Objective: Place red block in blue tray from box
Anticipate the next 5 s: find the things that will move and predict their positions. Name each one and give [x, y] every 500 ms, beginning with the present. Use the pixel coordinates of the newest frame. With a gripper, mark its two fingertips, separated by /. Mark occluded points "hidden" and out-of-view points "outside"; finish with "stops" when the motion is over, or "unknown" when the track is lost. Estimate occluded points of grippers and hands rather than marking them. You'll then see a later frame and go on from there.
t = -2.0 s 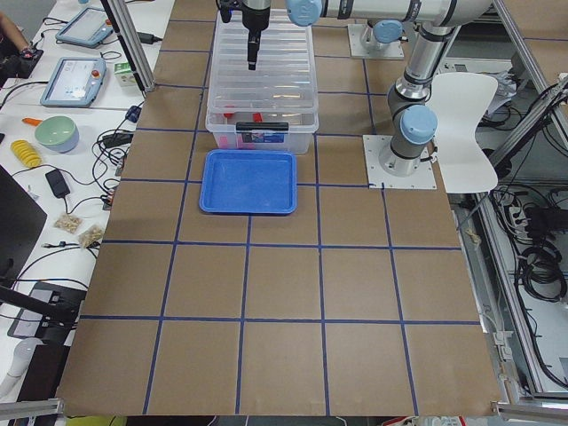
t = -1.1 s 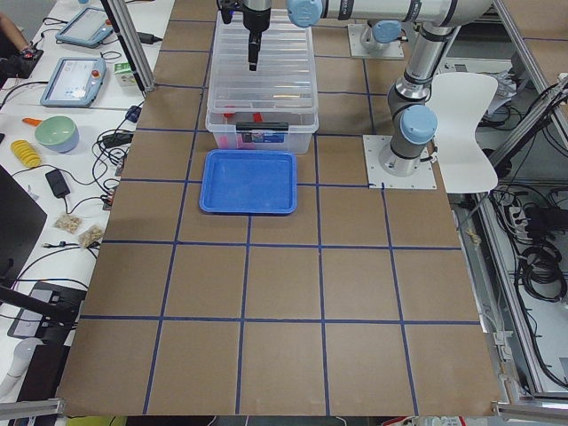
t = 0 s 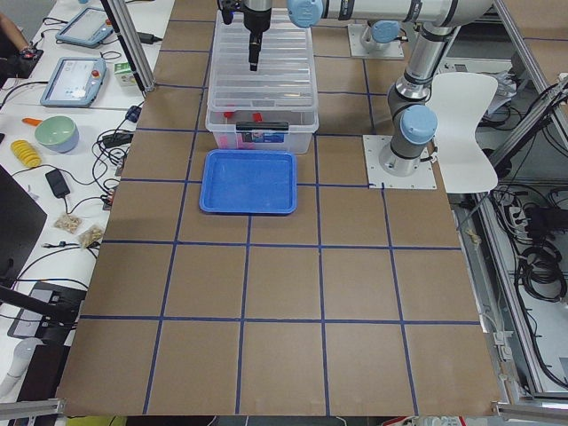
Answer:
clear plastic box lid: [263, 58] [263, 52] [263, 46] [263, 42] [264, 37] [264, 33] [264, 30] stops
robot's left gripper: [254, 70]/[257, 53] [254, 70]/[257, 53] [254, 70]/[257, 53] [254, 71]/[256, 53] [253, 71]/[256, 53] [253, 71]/[256, 53] [253, 71]/[256, 53] [254, 71]/[256, 53] [254, 71]/[256, 53] [253, 72]/[256, 54] [249, 84]/[257, 64]
robot's right gripper: [261, 17]/[265, 6] [261, 10]/outside [262, 6]/outside [263, 2]/outside outside outside outside outside outside outside outside

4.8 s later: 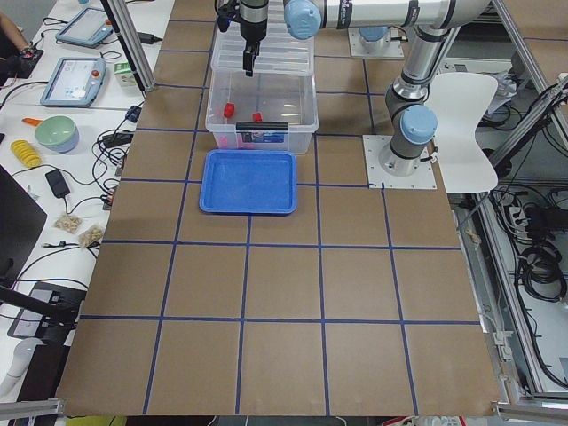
red block: [257, 118] [257, 118] [257, 118] [257, 118] [257, 118] hidden hidden hidden [248, 118] [248, 130] [247, 143]
robot's left gripper: [250, 75]/[256, 56] [246, 96]/[258, 78] [253, 111]/[268, 97] [256, 117]/[272, 104] [258, 120]/[272, 106] [254, 124]/[269, 110] [249, 127]/[264, 114] [251, 125]/[257, 120] [245, 117]/[250, 112] [249, 113]/[254, 107] [248, 122]/[251, 115]

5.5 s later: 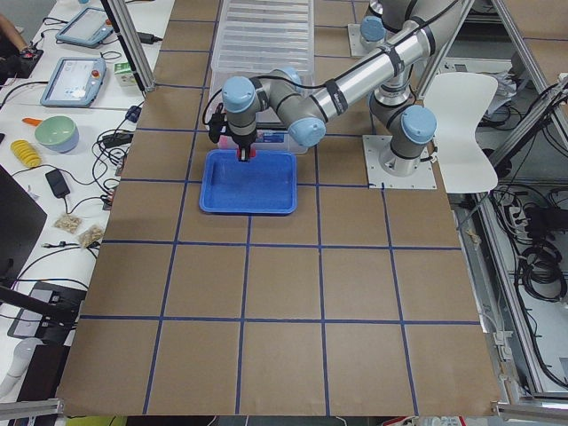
clear plastic box lid: [264, 28] [264, 28] [264, 28] [264, 28] [264, 28] [264, 28] [264, 32] [264, 37] [264, 43] [263, 51] [263, 57]
red block: [247, 154] [251, 163] [255, 173] [258, 180] stops
robot's left gripper: [247, 158]/[248, 149] [253, 174]/[254, 165] [253, 183]/[254, 168] [247, 178]/[249, 155] [245, 113]/[248, 91] [258, 74]/[262, 56] stops
robot's right gripper: outside outside outside outside outside outside outside outside [268, 1]/outside [266, 7]/outside [265, 13]/[269, 3]

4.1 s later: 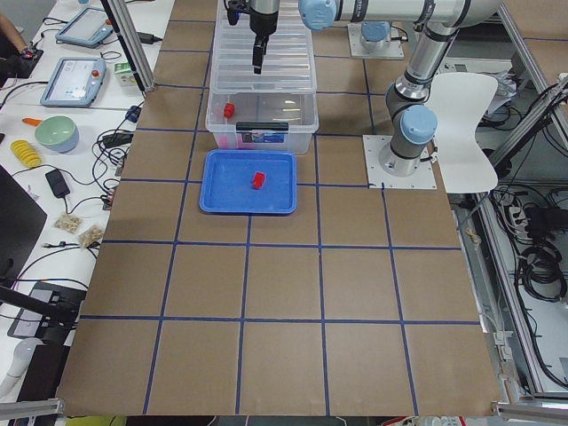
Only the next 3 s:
clear plastic box lid: [264, 43] [263, 51] [263, 58] [263, 61] stops
robot's right gripper: [268, 2]/outside [266, 8]/outside [265, 14]/[269, 4] [265, 18]/[269, 9] [260, 10]/outside outside outside

